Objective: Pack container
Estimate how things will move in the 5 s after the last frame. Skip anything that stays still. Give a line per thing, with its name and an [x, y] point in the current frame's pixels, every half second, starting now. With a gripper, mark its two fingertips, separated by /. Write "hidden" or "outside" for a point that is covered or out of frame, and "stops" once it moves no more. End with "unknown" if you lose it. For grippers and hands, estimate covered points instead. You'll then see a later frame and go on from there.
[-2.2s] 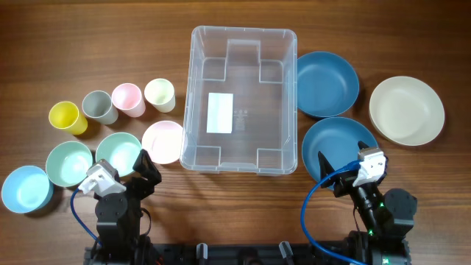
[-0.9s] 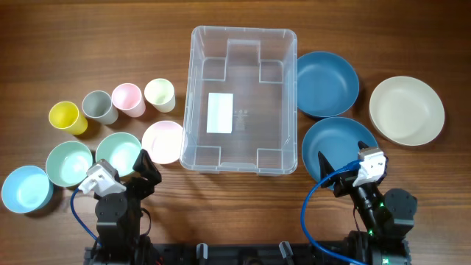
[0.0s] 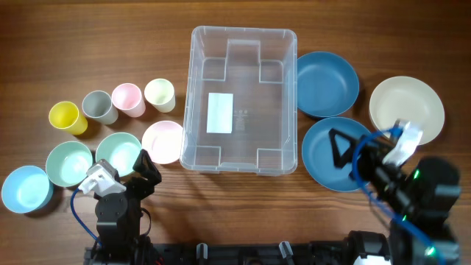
dark blue plate: [339, 154] [339, 154] [339, 154] [337, 154] [308, 128] [272, 96] [239, 72] [230, 81] [240, 107] [236, 109] [238, 102]
robot's right gripper: [329, 126]/[358, 134] [358, 138]/[386, 168] [337, 166]/[359, 195] [340, 189]/[346, 197] [347, 192]/[347, 192] [370, 116]/[370, 116] [262, 92]/[262, 92] [269, 73]/[269, 73] [257, 81]/[270, 83] [230, 130]/[230, 130] [240, 161]/[240, 161]

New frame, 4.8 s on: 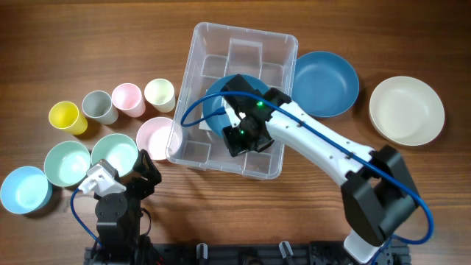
dark blue plate: [238, 108] [236, 92] [230, 82] stops
cream plate: [406, 110] [406, 110] [406, 110] [406, 110] [406, 110] [406, 110] [406, 110] [406, 110] [403, 114] [402, 91] [333, 68]
robot's right gripper: [234, 149]/[235, 149] [244, 140]/[245, 140] [244, 129]/[248, 129] [256, 137]/[265, 135] [268, 156]/[282, 154] [258, 137]/[275, 135] [382, 84]/[405, 107] [422, 138]/[432, 166] [411, 150]/[414, 160] [434, 138]/[434, 138] [319, 75]/[319, 75]

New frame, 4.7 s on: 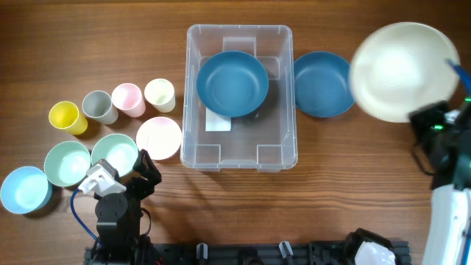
clear plastic bin: [239, 98] [239, 98] [239, 98] [239, 98] [239, 98] [233, 98] [224, 99] [224, 99] [224, 99] [236, 101] [243, 99]
dark blue plate: [326, 84] [326, 84] [326, 84] [326, 84] [324, 84] [319, 77] [297, 72] [259, 78] [224, 83] [234, 86] [245, 85]
cream plate: [404, 71] [271, 65] [232, 77] [235, 84] [235, 84] [230, 84] [223, 85] [223, 85] [224, 85] [234, 87] [245, 86]
robot's right gripper: [410, 108]/[410, 109] [278, 57]/[278, 57] [260, 66]/[272, 68] [336, 47]/[357, 60] [322, 107]/[339, 123] [328, 119]/[328, 120] [314, 59]/[315, 59] [251, 74]/[264, 77] [275, 77]/[294, 80] [284, 106]/[290, 107] [297, 112]/[305, 115]

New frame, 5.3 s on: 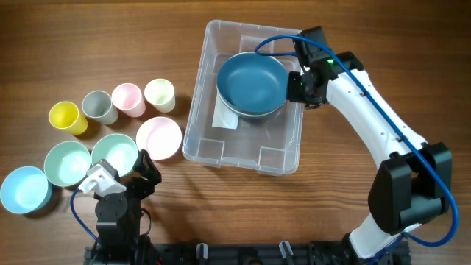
light blue bowl: [26, 190] [26, 190] [26, 190] [26, 190] [26, 190] [26, 190] [26, 190] [27, 189] [14, 164] [68, 116] [225, 92]
robot's left gripper: [115, 169]/[143, 151] [115, 169]/[143, 151] [115, 169]/[143, 151] [118, 166]/[146, 150] [105, 159]/[136, 141] [43, 171]/[68, 131] [25, 224]/[19, 184] [32, 218]/[29, 197] [26, 212]/[26, 212] [36, 110]/[36, 110] [218, 88]/[218, 88]
robot's right gripper: [299, 96]/[303, 97] [296, 92]/[300, 92] [326, 60]/[359, 77] [353, 54]/[385, 81] stops

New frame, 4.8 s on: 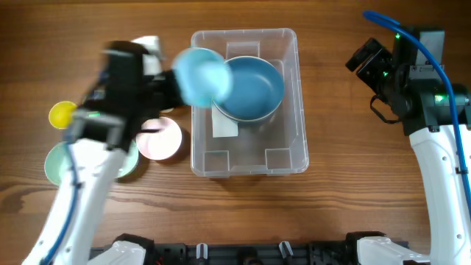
light blue bowl: [202, 77] [270, 124] [270, 130] [271, 136] [271, 141] [271, 141] [271, 141] hidden hidden hidden hidden
mint green bowl: [68, 163] [68, 163] [68, 163] [68, 163] [68, 163] [64, 157] [58, 139] [140, 140] [222, 141] [271, 141] [271, 141]
robot's left gripper: [183, 82]/[183, 82] [248, 117]/[248, 117] [252, 130]/[267, 135] [92, 136]/[124, 113] [56, 194]/[62, 165] [70, 187]/[70, 187] [53, 138]/[53, 138] [236, 126]/[236, 126] [232, 126]/[245, 130] [75, 154]/[93, 129] [111, 181]/[114, 174]

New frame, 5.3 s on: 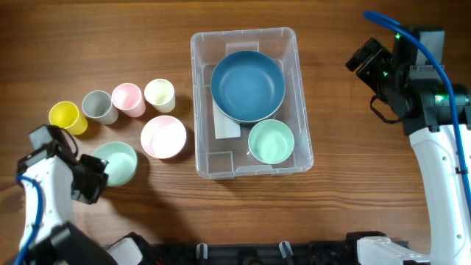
mint green bowl: [114, 164] [180, 97] [230, 117] [270, 138] stops
pink bowl: [163, 137] [163, 137] [163, 137] [163, 137] [163, 137] [163, 137] [200, 137] [236, 138] [272, 138] stops
robot's left gripper: [106, 185]/[106, 184] [159, 104]/[159, 104] [244, 129]/[248, 130] [162, 116]/[183, 110] [137, 159]/[153, 147] [146, 156]/[154, 150] [138, 136]/[138, 136] [220, 118]/[220, 118] [244, 123]/[250, 124] [227, 114]/[238, 113] [234, 109]/[245, 109]

